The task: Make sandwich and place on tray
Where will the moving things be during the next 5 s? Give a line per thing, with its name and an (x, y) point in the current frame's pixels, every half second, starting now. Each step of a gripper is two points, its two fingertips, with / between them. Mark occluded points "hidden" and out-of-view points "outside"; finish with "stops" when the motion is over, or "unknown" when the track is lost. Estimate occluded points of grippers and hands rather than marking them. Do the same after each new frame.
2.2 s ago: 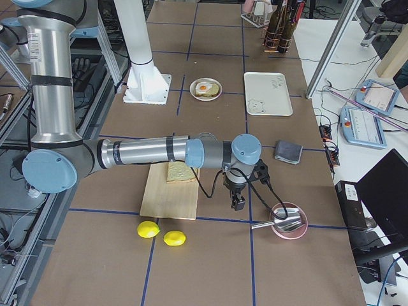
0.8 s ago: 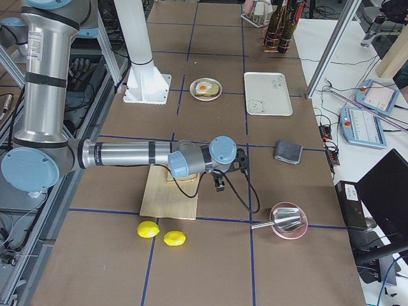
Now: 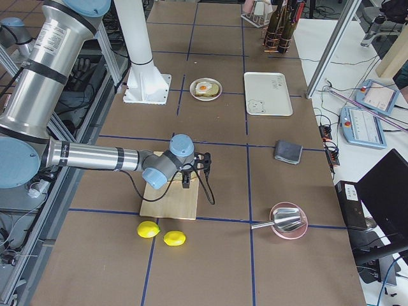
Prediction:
plain bread slice: (181, 171) (181, 171) (181, 171) (181, 171) (182, 165) (191, 137) (201, 109) (207, 91) (207, 89) (207, 88) hidden
robot's left gripper: outside outside outside outside outside outside outside outside outside outside/(227, 3) (226, 18)/(223, 19)
robot's right gripper: (189, 166)/(188, 184) (185, 175)/(183, 191) (184, 172)/(183, 180) (184, 172)/(183, 175) (184, 166)/(183, 167) (191, 140)/(190, 141) (209, 101)/(209, 102) (203, 86)/(203, 87) (206, 87)/(206, 87) (207, 88)/(207, 89) (211, 81)/(209, 91)

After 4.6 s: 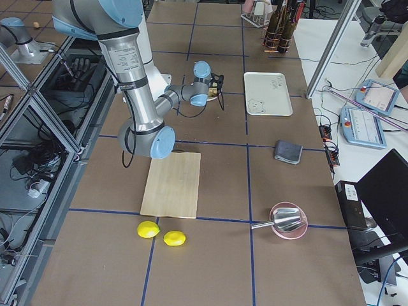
plain bread slice: (207, 87) hidden hidden hidden (207, 87) (207, 87) (207, 87) hidden hidden (266, 89) (266, 90)
round white plate: (206, 89) (206, 89) (206, 89) (206, 89) (206, 89) (206, 89) (209, 89) (228, 89) (251, 92) (265, 94) (265, 95)
bread slice with fried egg: (207, 89) hidden hidden hidden (207, 89) (207, 89) (210, 89) (228, 90) (251, 92) (264, 94) (264, 95)
robot's left gripper: (231, 2)/(227, 4) (224, 21)/(222, 22) (216, 50)/(217, 51) (207, 70)/(207, 71) (203, 80)/(204, 81) (203, 82)/(204, 83) (204, 81)/(204, 82) (223, 81)/(223, 81) (248, 86)/(249, 86) (252, 90)/(253, 90) (246, 83)/(252, 83)
robot's right gripper: (207, 88)/(207, 90) (213, 81)/(210, 92) (228, 89)/(225, 105) (234, 107)/(234, 122) (234, 112)/(236, 127) (234, 112)/(236, 127) (234, 113)/(236, 127) (232, 114)/(235, 129) stops

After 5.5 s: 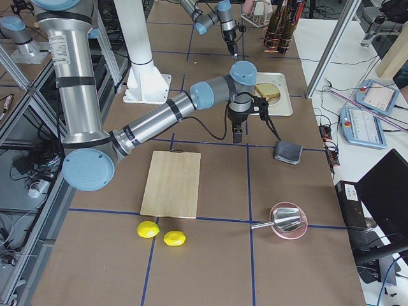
robot's left gripper: (233, 57)/(236, 59) (229, 27)/(228, 30) (225, 2)/(222, 5) outside outside outside outside outside outside outside outside
robot's right gripper: (234, 125)/(236, 142) (232, 138)/(235, 157) (228, 143)/(232, 163) (224, 148)/(228, 167) (221, 150)/(224, 170) (212, 161)/(215, 182) (206, 169)/(208, 191) (204, 173)/(205, 195) (210, 185)/(213, 207) (212, 180)/(215, 202) (212, 178)/(213, 200)

